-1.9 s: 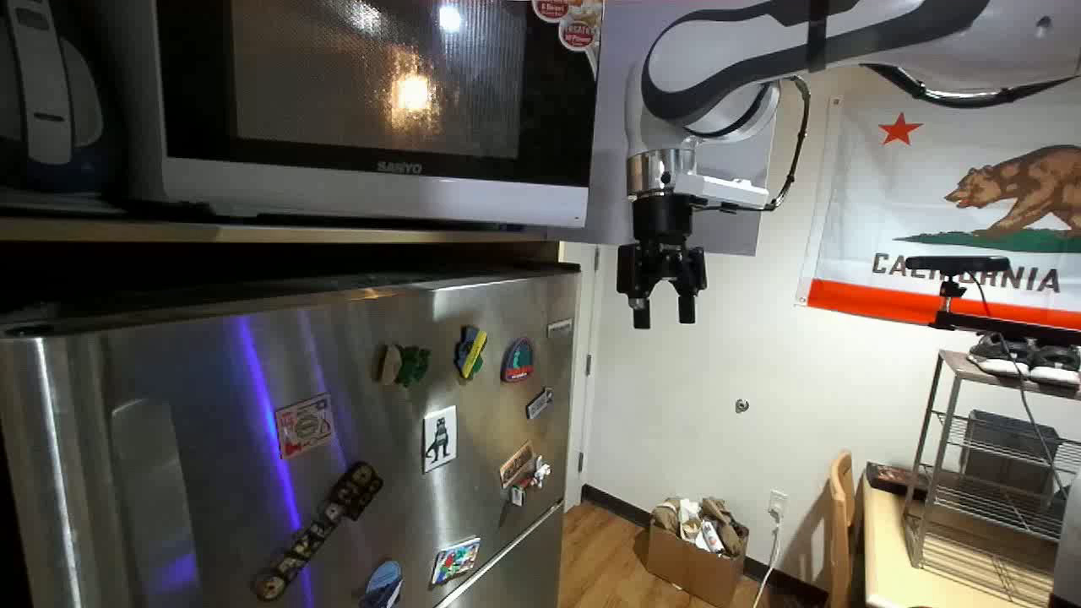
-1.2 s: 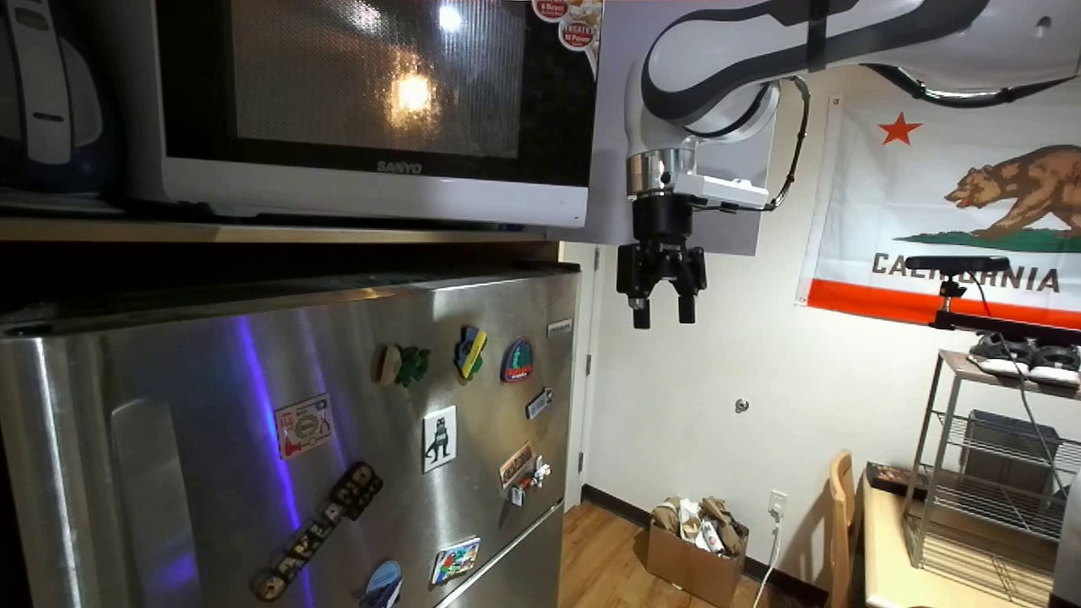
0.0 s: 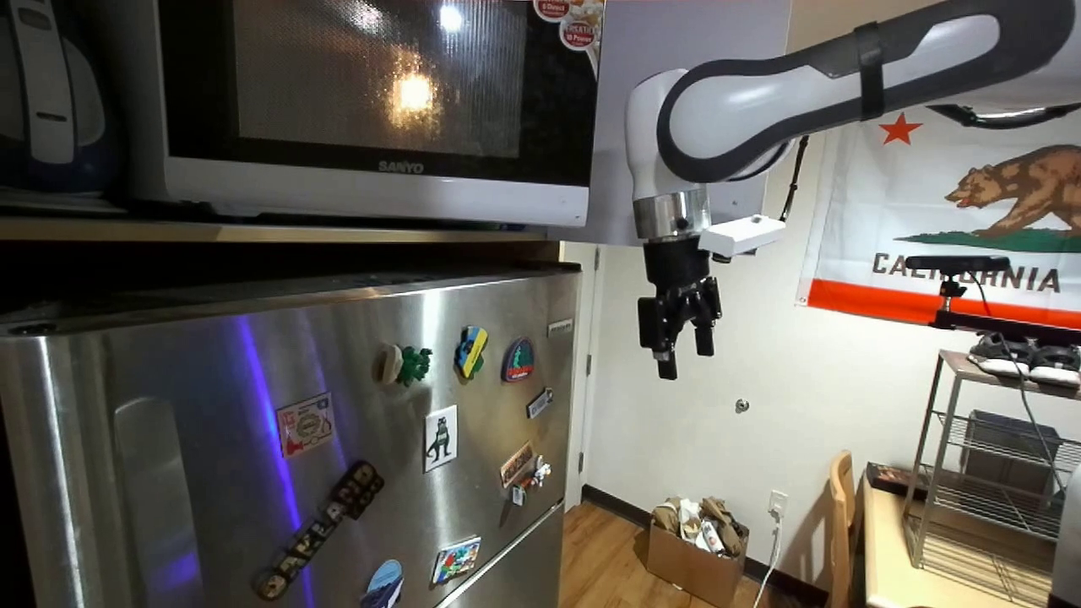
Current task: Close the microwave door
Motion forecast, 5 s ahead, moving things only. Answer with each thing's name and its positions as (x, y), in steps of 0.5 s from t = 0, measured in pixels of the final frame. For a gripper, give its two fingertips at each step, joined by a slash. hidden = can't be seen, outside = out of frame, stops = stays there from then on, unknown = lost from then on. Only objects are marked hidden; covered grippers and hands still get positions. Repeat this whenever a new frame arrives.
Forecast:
gripper: (702, 356)/(668, 377) (722, 362)/(691, 388) (712, 361)/(689, 399) (695, 357)/(679, 405) (678, 334)/(670, 390) (672, 325)/(666, 383) (660, 360)/(655, 417) (634, 393)/(632, 453) (617, 399)/(622, 469) (590, 381)/(601, 461) (567, 324)/(573, 407)

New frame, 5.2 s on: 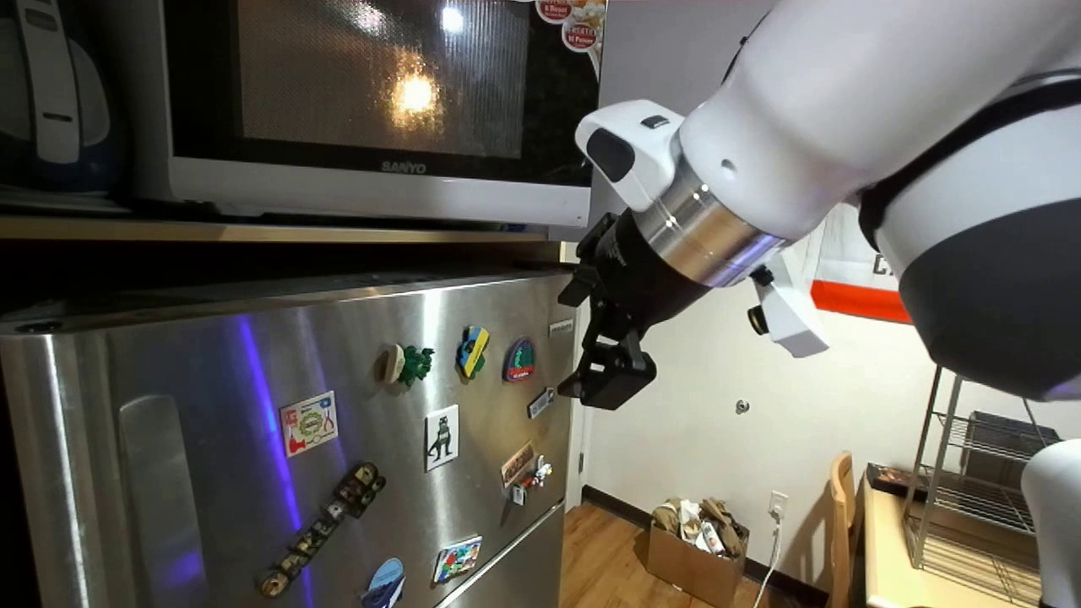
gripper: (563, 306)/(566, 389) (556, 284)/(553, 331) (554, 250)/(553, 251) (543, 217)/(542, 218) (541, 193)/(540, 193) (550, 196)/(550, 197) (560, 201)/(559, 201) (552, 210)/(551, 211) (514, 205)/(514, 206) (521, 218)/(520, 219) (521, 215)/(519, 217)

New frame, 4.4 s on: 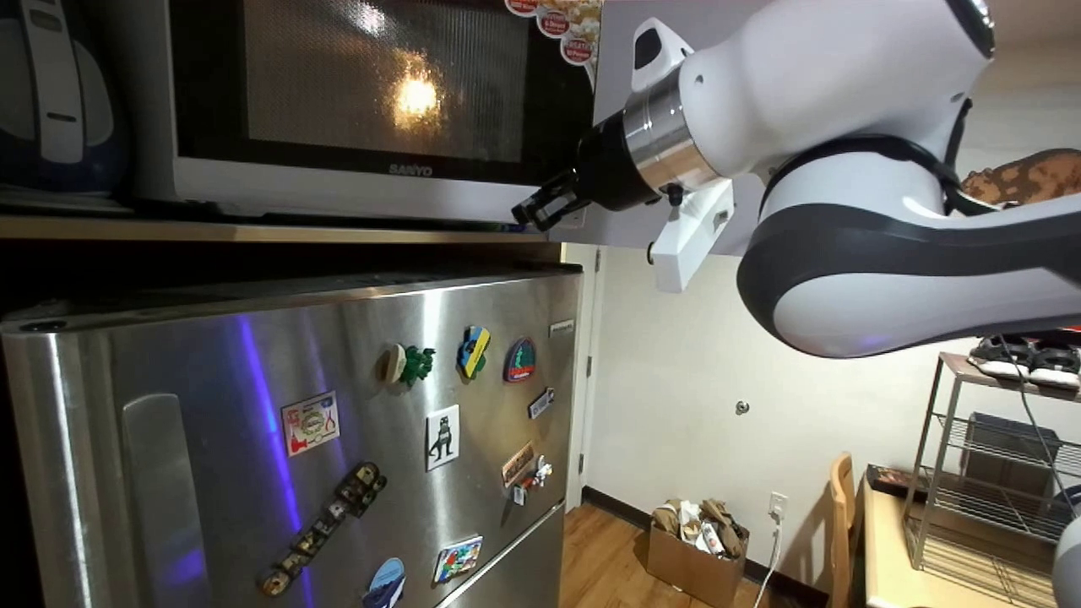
microwave door with dark window: (387, 101) (386, 103) (386, 104) (384, 105) (380, 107) (374, 109) (368, 110) (365, 110) stops
gripper: (519, 213)/(518, 214) (522, 218)/(520, 220) (516, 177)/(515, 178) (523, 159)/(522, 160) (515, 156)/(514, 157) (506, 152)/(505, 152) (499, 152)/(498, 152) (493, 156)/(492, 156) (486, 165)/(486, 166) stops

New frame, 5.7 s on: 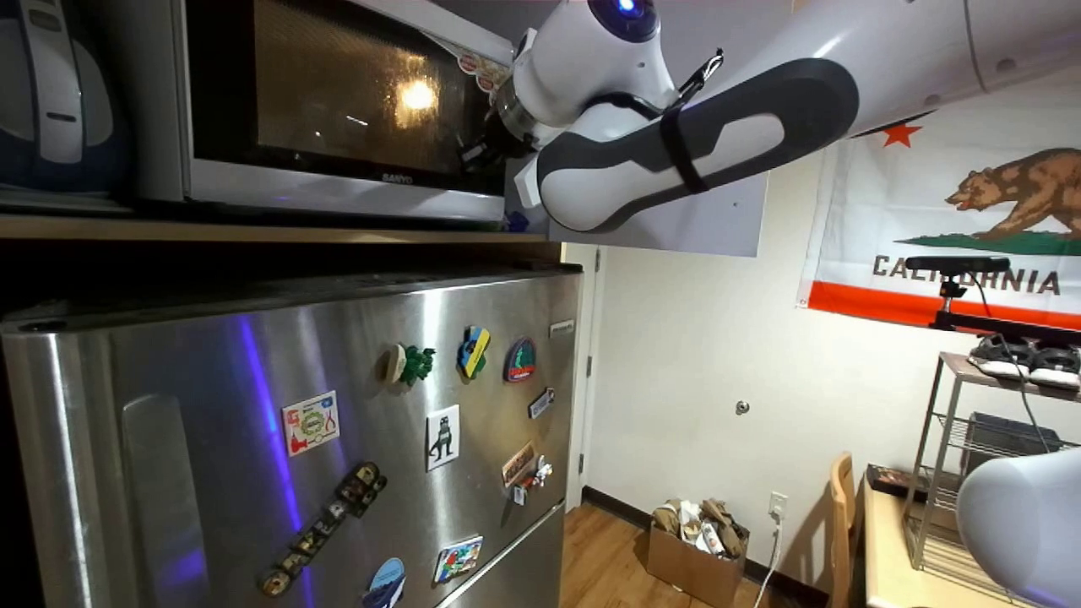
gripper: (477, 167)/(476, 167) (465, 180)/(465, 181) (468, 172)/(467, 172) (464, 176)/(463, 176) (462, 176)/(461, 176) (457, 174)/(456, 174) (458, 172)/(457, 172) (496, 146)/(471, 157) (531, 144)/(494, 165) (542, 173)/(512, 200) (560, 222)/(543, 262)

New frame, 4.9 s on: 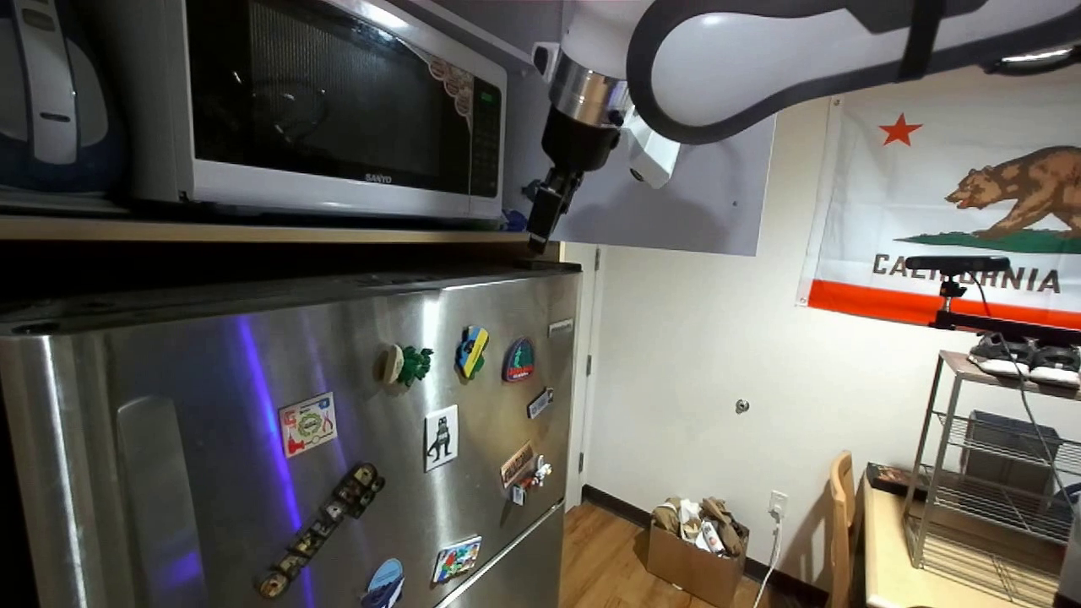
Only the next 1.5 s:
gripper: (556, 212)/(536, 249) (564, 242)/(552, 286) (548, 235)/(532, 278) (552, 284)/(527, 320)

